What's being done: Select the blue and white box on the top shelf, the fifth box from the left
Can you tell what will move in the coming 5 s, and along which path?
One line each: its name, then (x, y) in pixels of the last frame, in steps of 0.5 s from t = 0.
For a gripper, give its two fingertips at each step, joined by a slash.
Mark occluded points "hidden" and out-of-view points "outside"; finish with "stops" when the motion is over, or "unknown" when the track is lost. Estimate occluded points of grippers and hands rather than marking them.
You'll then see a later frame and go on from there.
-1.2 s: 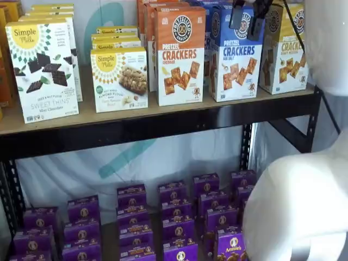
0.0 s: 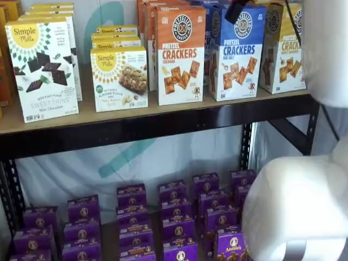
blue and white pretzel crackers box: (237, 53) (237, 53) (237, 53) (237, 53) (237, 53) (237, 53) (237, 53) (237, 53) (238, 53) (239, 54) (244, 57)
robot gripper: (231, 21)/(223, 11) (231, 21)/(224, 11) (232, 21)/(224, 11) (233, 22)/(224, 11) (235, 23)/(226, 13) (237, 25)/(228, 14) (239, 27)/(229, 16) (238, 28)/(229, 19) (236, 30)/(229, 22) (237, 31)/(231, 24) (241, 34)/(235, 27)

